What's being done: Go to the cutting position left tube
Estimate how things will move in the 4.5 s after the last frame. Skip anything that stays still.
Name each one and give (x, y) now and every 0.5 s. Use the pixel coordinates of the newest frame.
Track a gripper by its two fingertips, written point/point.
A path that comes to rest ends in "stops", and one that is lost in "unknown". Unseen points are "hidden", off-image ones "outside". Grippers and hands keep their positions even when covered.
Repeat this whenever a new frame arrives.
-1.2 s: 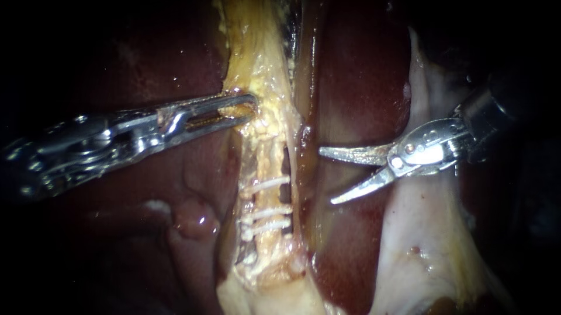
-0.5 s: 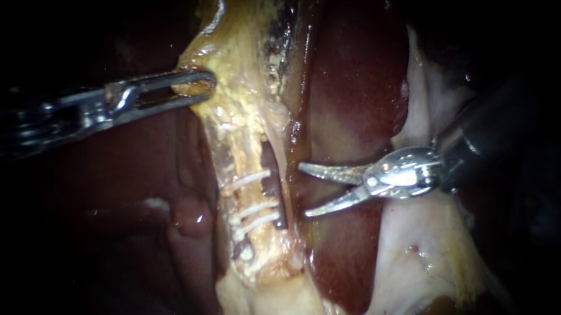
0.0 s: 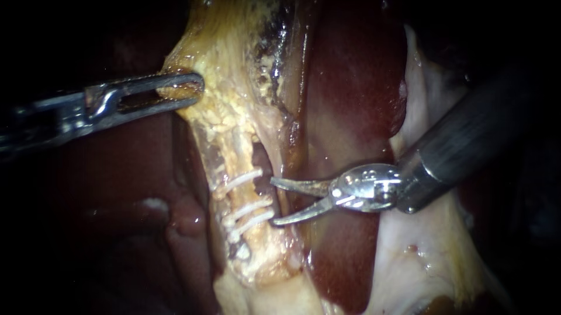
right gripper: (271, 179)/(273, 222) (261, 182)/(254, 221) (250, 186)/(238, 223) (237, 196)/(232, 234) (229, 198)/(217, 234) (237, 192)/(230, 229) (224, 196)/(221, 236) (197, 199)/(200, 237) (178, 196)/(188, 227) (175, 198)/(184, 226)

